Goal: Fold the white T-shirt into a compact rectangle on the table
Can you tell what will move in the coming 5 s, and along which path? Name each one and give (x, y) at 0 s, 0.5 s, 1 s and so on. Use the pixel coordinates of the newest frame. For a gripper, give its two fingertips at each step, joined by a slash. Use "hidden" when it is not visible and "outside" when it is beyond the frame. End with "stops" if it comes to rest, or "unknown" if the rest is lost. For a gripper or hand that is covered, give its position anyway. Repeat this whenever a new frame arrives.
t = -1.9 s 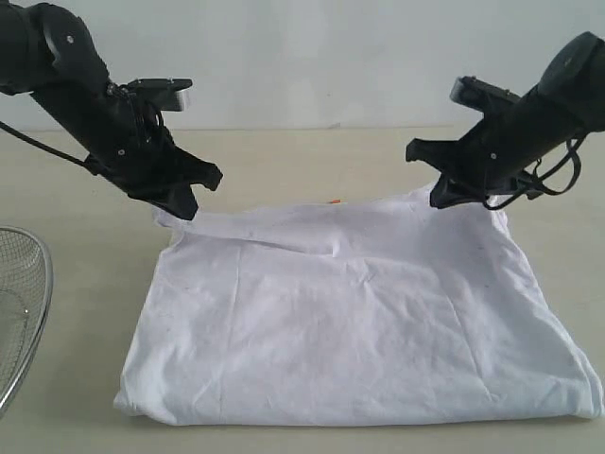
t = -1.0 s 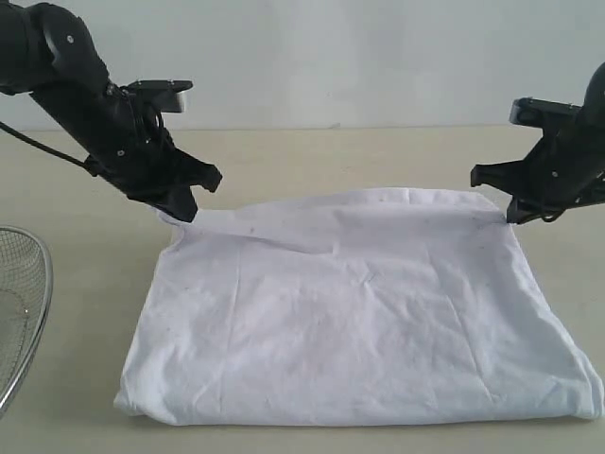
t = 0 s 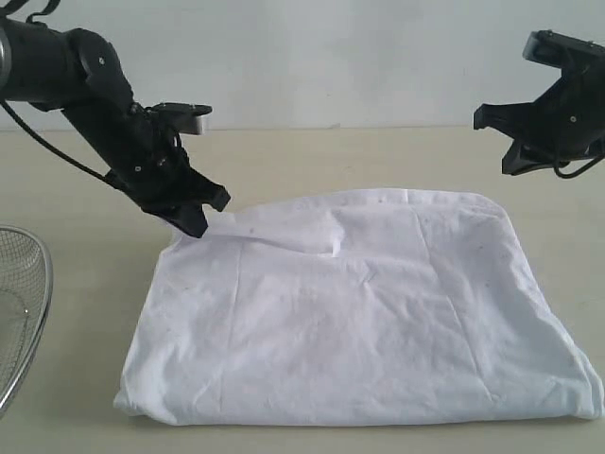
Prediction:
robot's left gripper: (200, 234)/(203, 235) (185, 191)/(188, 192) (222, 200)/(225, 200) (228, 202)/(231, 202) (215, 208)/(218, 209) (192, 247)/(195, 248) (183, 207)/(186, 207) (201, 237)/(204, 236) (203, 295)/(206, 294) (204, 301)/(207, 301) (202, 303)/(205, 303)
robot's right gripper: (503, 169)/(503, 169) (493, 181)/(493, 181) (459, 180)/(459, 180) (420, 219)/(420, 219) (446, 227)/(446, 227) (427, 196)/(427, 196) (431, 202)/(431, 202) (459, 242)/(459, 242) (516, 272)/(568, 304) (541, 339)/(603, 370) (553, 355)/outside

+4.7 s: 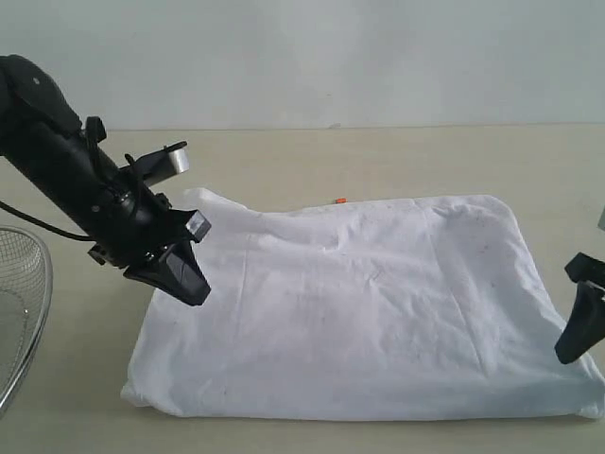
white T-shirt: (355, 316) (355, 316) (354, 315) (352, 313) (346, 307) (332, 306) (298, 310) (282, 312) (264, 311) (244, 307) (238, 306)
robot's left gripper: (203, 302)/(206, 302) (201, 303)/(204, 303) (197, 305)/(200, 305) (198, 302)/(201, 302) (198, 302)/(201, 302) (197, 302)/(200, 302) (196, 302)/(199, 302) (192, 305)/(195, 305) (169, 306)/(172, 307) (167, 308)/(171, 308) (159, 285)/(162, 285)
robot's right gripper: (554, 357)/outside (539, 359)/(594, 397) (525, 362)/(569, 401) (520, 353)/(548, 379) (520, 342)/(520, 343) (481, 315)/(482, 316) (400, 309)/(401, 309) (355, 308)/(356, 308) (333, 279)/(333, 280) (257, 235)/(258, 235) (229, 241)/(230, 242)

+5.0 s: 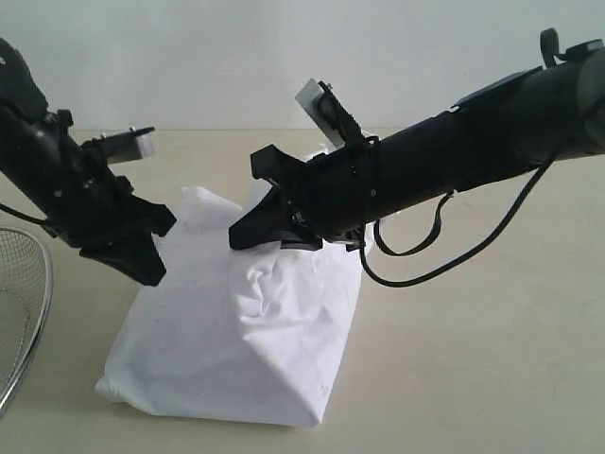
white T-shirt: (238, 306) (233, 297) (217, 300) (208, 304) (188, 312) (182, 320) stops
robot's left gripper: (159, 285)/(162, 285) (129, 257)/(132, 257) (115, 262)/(119, 262) (104, 264)/(107, 264) (85, 243)/(88, 244) (70, 226)/(74, 226) (70, 225)/(74, 226) (69, 226)/(73, 226) (69, 226)/(73, 226) (81, 224)/(85, 225) (82, 223)/(86, 224)
robot's right gripper: (229, 241)/(230, 242) (187, 244)/(187, 244) (133, 260)/(134, 261) (126, 263)/(127, 264) (95, 254)/(96, 254) (74, 285)/(75, 286) (36, 317)/(94, 329) (39, 302)/(104, 317) (143, 223)/(195, 241) (243, 271)/(288, 293) (261, 293)/(303, 319)

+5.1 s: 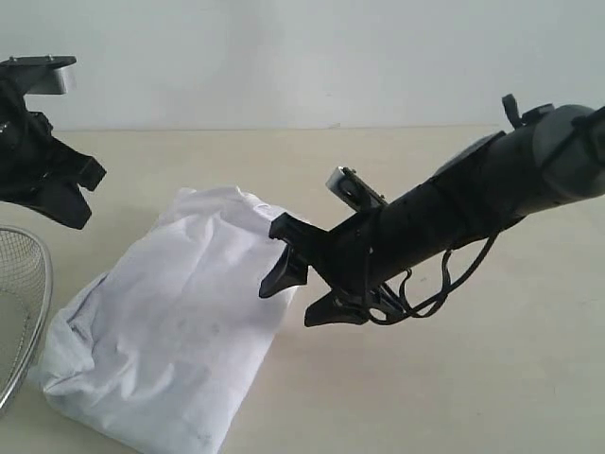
white T-shirt: (180, 323) (180, 323) (181, 324) (208, 330) (304, 342) stops
robot's left gripper: (82, 223)/(86, 224) (87, 222)/(91, 223) (87, 222)/(91, 223) (88, 224)/(91, 225) (153, 239)/(156, 240) (239, 358)/(242, 360) (232, 420)/(234, 423) (164, 427)/(167, 431) (198, 409)/(201, 412) (258, 388)/(261, 390) (222, 390)/(225, 393)
robot's right gripper: (258, 291)/(299, 319) (233, 308)/(271, 339) (235, 310)/(259, 328) (270, 331)/(271, 332) (384, 329)/(385, 329) (365, 339)/(366, 340) (365, 339)/(366, 340) (364, 330)/(364, 330) (368, 333)/(369, 334) stops

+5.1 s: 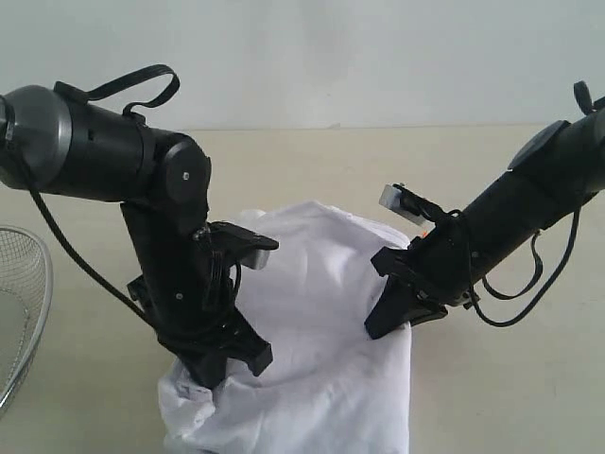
robot's left gripper: (212, 385)/(216, 387) (176, 362)/(179, 364) (242, 381)/(246, 383) (165, 392)/(168, 396) (222, 245)/(225, 248) (272, 238)/(274, 240) (259, 252)/(261, 254) (235, 220)/(237, 221) (248, 203)/(250, 203) (235, 275)/(236, 277) (243, 298)/(244, 299)
robot's right gripper: (368, 334)/(369, 334) (368, 335)/(369, 335) (369, 335)/(370, 336) (369, 336)/(370, 336) (368, 337)/(369, 338) (368, 338)/(369, 338) (368, 338)/(369, 338) (368, 338)/(369, 338) (351, 330)/(388, 343) (350, 326)/(389, 344) (328, 313)/(367, 337)

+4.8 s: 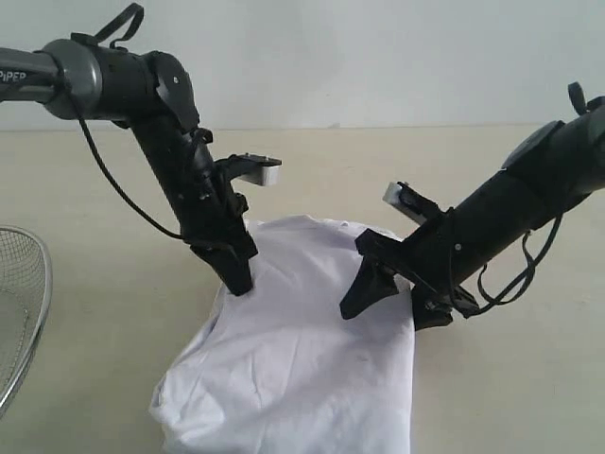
white T-shirt: (299, 345) (288, 344) (288, 340) (367, 268) (441, 234) (476, 214) (489, 206) stops
robot's left gripper: (244, 293)/(245, 295) (239, 298)/(241, 300) (238, 294)/(240, 295) (236, 223)/(238, 224) (227, 162)/(229, 164) (216, 142)/(218, 144) (216, 142)/(218, 144) (216, 142)/(218, 144) (216, 142)/(218, 144) (216, 142)/(218, 144) (212, 129)/(214, 131)
robot's right gripper: (339, 314)/(379, 336) (320, 312)/(353, 335) (339, 315)/(340, 315) (396, 219)/(396, 220) (464, 199)/(464, 199) (513, 192)/(513, 192) (518, 188)/(518, 188) (500, 176)/(537, 197) (520, 188)/(549, 206) (557, 170)/(587, 191) (576, 183)/(577, 184)

